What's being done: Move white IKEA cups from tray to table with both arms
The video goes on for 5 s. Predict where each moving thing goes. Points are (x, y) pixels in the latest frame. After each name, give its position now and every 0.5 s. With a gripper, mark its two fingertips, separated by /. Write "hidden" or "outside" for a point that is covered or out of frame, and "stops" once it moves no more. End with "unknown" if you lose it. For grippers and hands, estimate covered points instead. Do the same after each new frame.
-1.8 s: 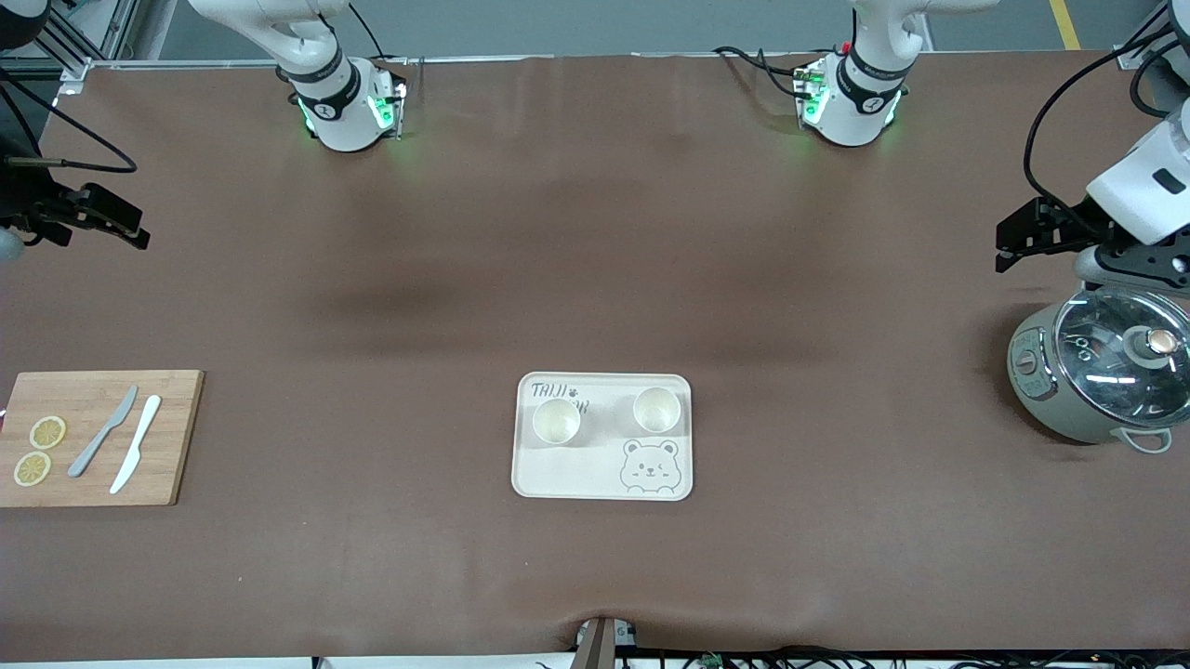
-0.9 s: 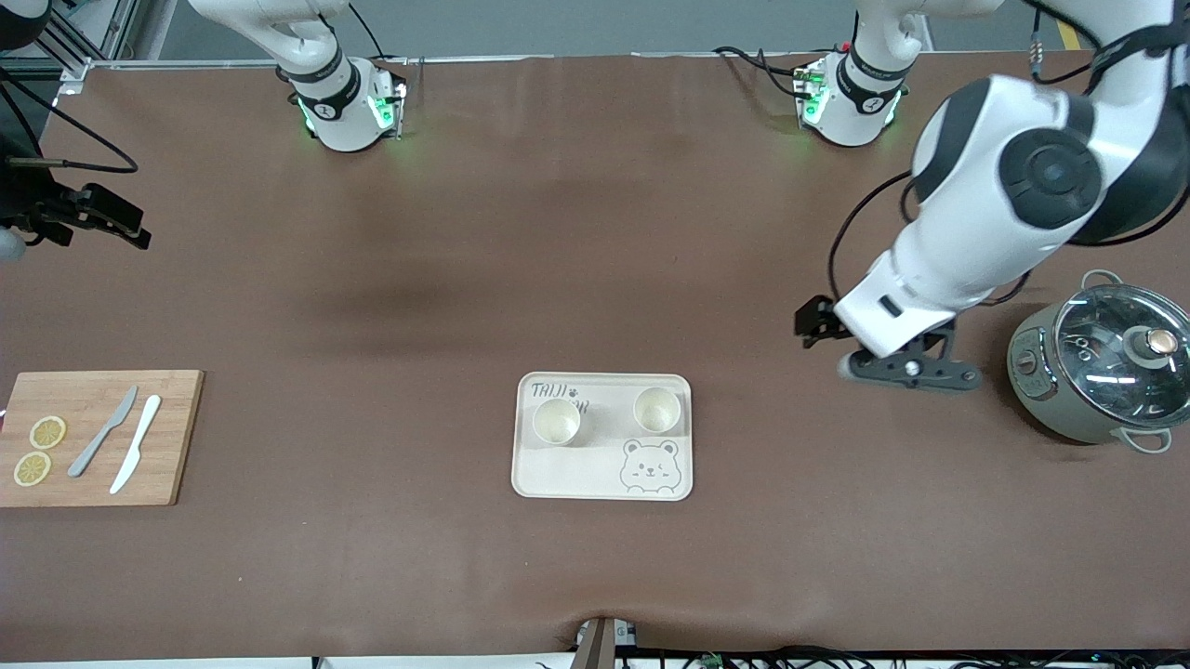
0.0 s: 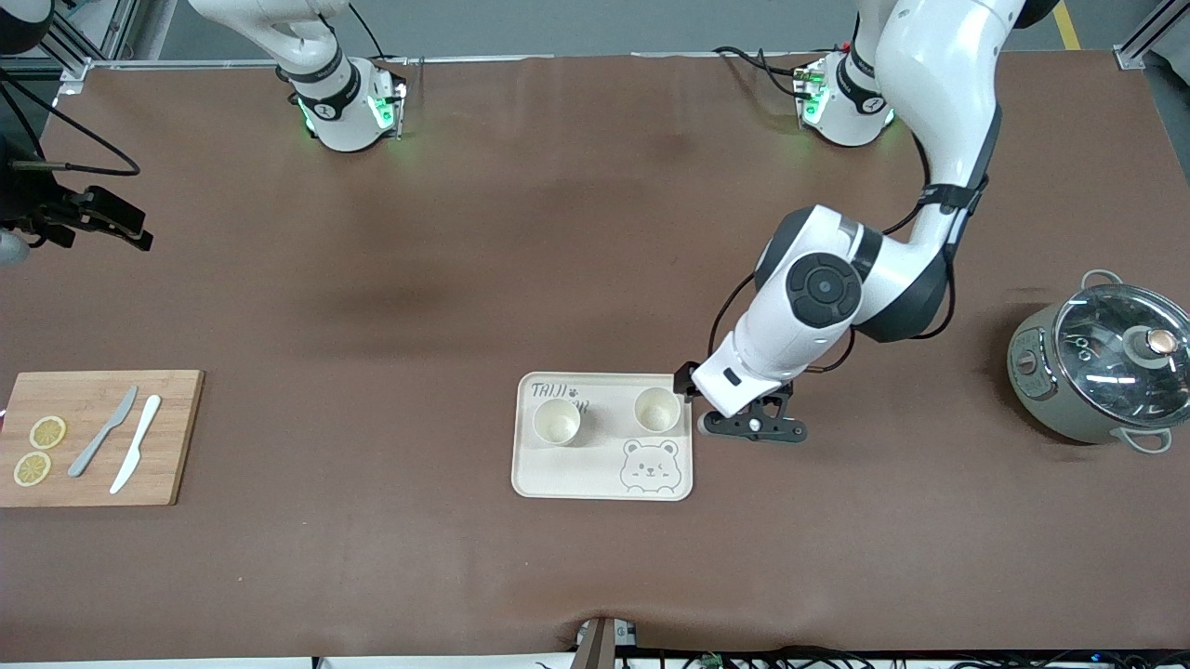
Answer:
white cup: (656, 409) (656, 409) (656, 409) (656, 409) (656, 409) (656, 409) (656, 409) (661, 406) (671, 399) (710, 374) (763, 337)
robot's left gripper: (687, 397)/(745, 404) (659, 404)/(714, 411) (642, 407)/(694, 415) (651, 408)/(702, 418) (655, 410)/(706, 420) (652, 413)/(703, 422) (659, 415)/(689, 419) (673, 419)/(674, 419) (688, 410)/(690, 410) (724, 380)/(726, 380) (788, 340)/(790, 340)
robot's right gripper: (76, 242)/(147, 244) (68, 245)/(141, 248) (103, 272)/(175, 280) (216, 315)/(280, 333) (329, 365)/(386, 388) (405, 384)/(458, 409) (449, 408)/(497, 432) (473, 403)/(521, 424) (502, 400)/(550, 418) (508, 401)/(555, 419) (520, 399)/(567, 415)

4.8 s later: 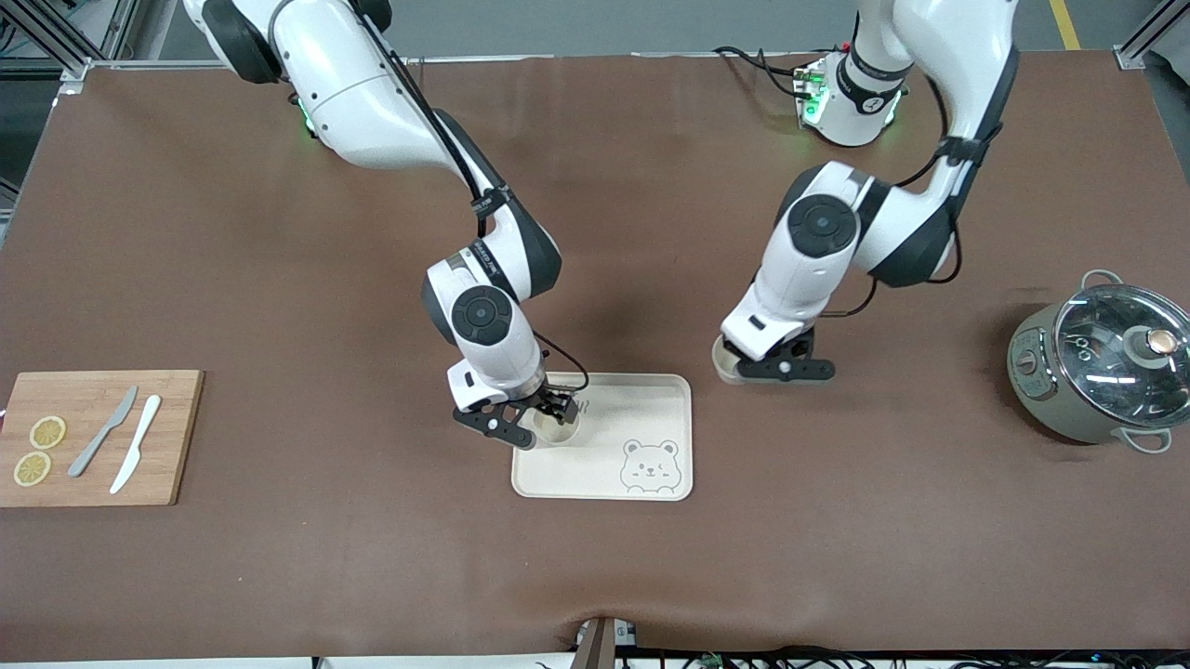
white cup: (556, 420) (556, 420) (556, 420) (556, 420) (556, 420) (557, 419) (557, 419) (556, 420) (506, 416) (418, 395) (338, 383)
white cup: (734, 359) (792, 316) (840, 281) (854, 277) (859, 277) (858, 280) (856, 283) stops
robot's left gripper: (755, 363)/(758, 363) (808, 318)/(810, 318) (860, 292)/(862, 292) (868, 289)/(870, 289) (873, 287)/(875, 288) (867, 287)/(869, 287) (865, 292)/(867, 292) (870, 298)/(872, 298) (871, 300)/(878, 302) (859, 295)/(899, 305) (872, 280)/(918, 290)
robot's right gripper: (514, 401)/(561, 418) (519, 400)/(566, 416) (519, 401)/(565, 417) (519, 402)/(565, 419) (520, 404)/(563, 419) (537, 413)/(545, 416) (541, 414)/(542, 415) (541, 420)/(543, 421) (490, 414)/(492, 415) (398, 395)/(400, 395) (314, 387)/(316, 387)

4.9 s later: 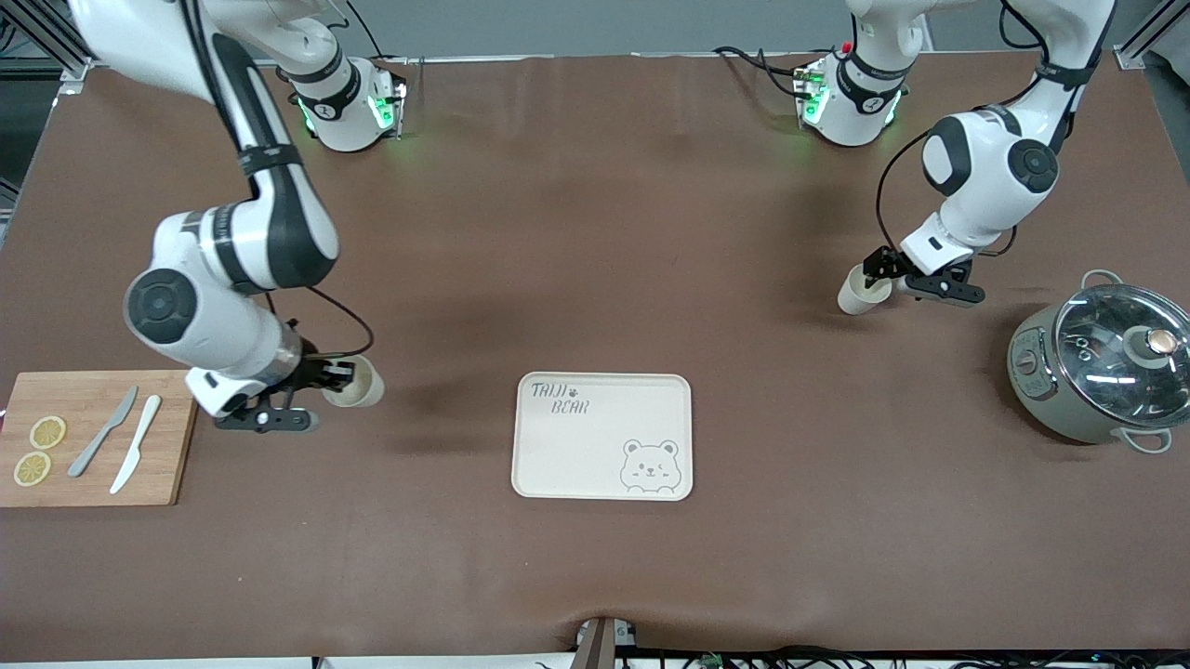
white cup: (355, 383) (281, 385) (287, 404) (296, 411) stops
robot's left gripper: (869, 285)/(915, 295) (886, 267)/(935, 279) (940, 276)/(997, 284) (974, 302)/(1035, 307) (951, 292)/(1020, 298) (945, 281)/(1016, 288) (947, 279)/(1026, 289) (937, 271)/(1015, 282) (934, 270)/(1009, 282) stops
robot's right gripper: (334, 385)/(336, 385) (262, 392)/(264, 392) (272, 413)/(274, 412) (280, 418)/(281, 418) (285, 422)/(287, 421) (277, 424)/(296, 420) (255, 431)/(304, 418) (227, 428)/(279, 416) (154, 366)/(218, 356) (77, 276)/(151, 268) (76, 252)/(154, 251)

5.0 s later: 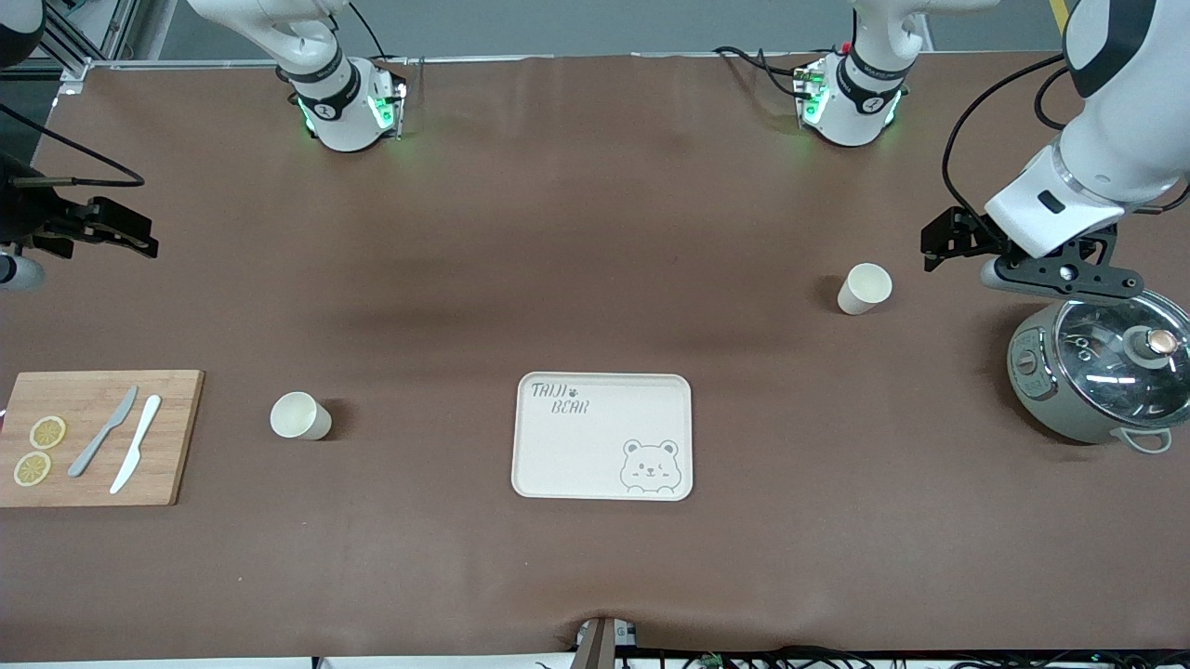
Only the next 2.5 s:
robot's right gripper: (76, 251)/(154, 250) (60, 242)/(140, 243) (59, 242)/(139, 243) (55, 243)/(135, 244) (49, 251)/(124, 253) (28, 261)/(94, 265)

